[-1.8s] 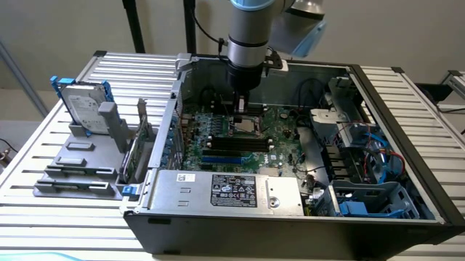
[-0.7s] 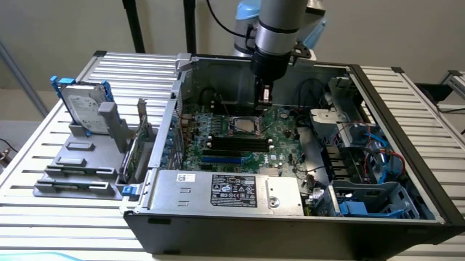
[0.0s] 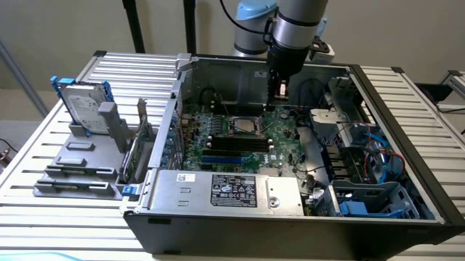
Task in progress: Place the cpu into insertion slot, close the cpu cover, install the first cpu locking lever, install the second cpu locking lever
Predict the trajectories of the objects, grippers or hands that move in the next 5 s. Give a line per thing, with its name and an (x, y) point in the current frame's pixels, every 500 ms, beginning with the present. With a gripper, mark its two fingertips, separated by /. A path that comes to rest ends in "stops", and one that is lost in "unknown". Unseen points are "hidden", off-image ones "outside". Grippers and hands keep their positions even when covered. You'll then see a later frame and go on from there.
gripper: (269, 112)/(269, 112) (278, 112)/(278, 112) (286, 112)/(286, 112) (288, 117)/(288, 116) (288, 121)/(288, 121) (286, 120)/(286, 120) (284, 119)/(284, 119) (282, 118)/(282, 118) (280, 117)/(280, 117) (275, 117)/(275, 116) (267, 116)/(267, 116)

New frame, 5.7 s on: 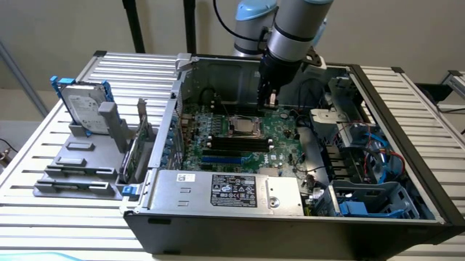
metal CPU socket cover: (261, 117) (257, 118) (254, 119) (251, 120) (247, 123) stops
gripper: (258, 116)/(258, 116) (253, 117)/(253, 116) (249, 118)/(249, 118) (242, 119)/(242, 119) (233, 120)/(233, 120) (231, 121)/(231, 121) (231, 122)/(231, 122) (231, 125)/(231, 124) (230, 127)/(230, 127) stops

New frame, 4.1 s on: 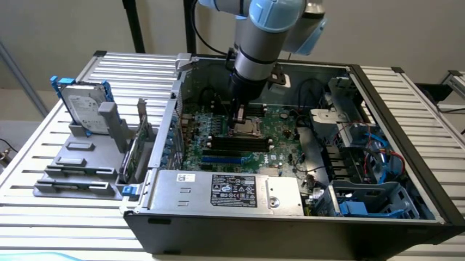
gripper: (230, 127)/(230, 127) (229, 128)/(229, 128) (229, 128)/(229, 128) (229, 126)/(229, 126) (225, 125)/(225, 125) (219, 125)/(219, 125) (218, 125)/(218, 125) (218, 125)/(218, 125) (218, 125)/(218, 125) (215, 125)/(215, 125) (212, 125)/(212, 124)

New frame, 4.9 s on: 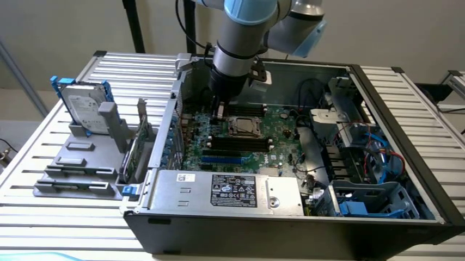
gripper: (212, 125)/(212, 125) (212, 124)/(212, 124) (213, 122)/(213, 122) (213, 120)/(213, 120) (214, 118)/(214, 117) (214, 115)/(214, 115) (214, 113)/(214, 112) (213, 110)/(213, 110) (213, 108)/(213, 108) (213, 106)/(213, 106) (213, 104)/(213, 104)

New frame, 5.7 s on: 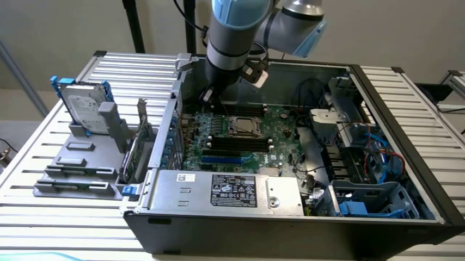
metal CPU locking lever: (225, 107) (225, 107) (225, 107) (226, 106) (227, 106) (231, 106) (236, 107) stops
gripper: (214, 102)/(214, 102) (215, 101)/(215, 101) (215, 101)/(215, 100) (216, 100)/(216, 100) (218, 99)/(218, 99) (223, 100)/(223, 99) (229, 100)/(229, 100) (232, 100)/(232, 100) (232, 102)/(232, 102) (232, 105)/(232, 105) (232, 108)/(232, 107)

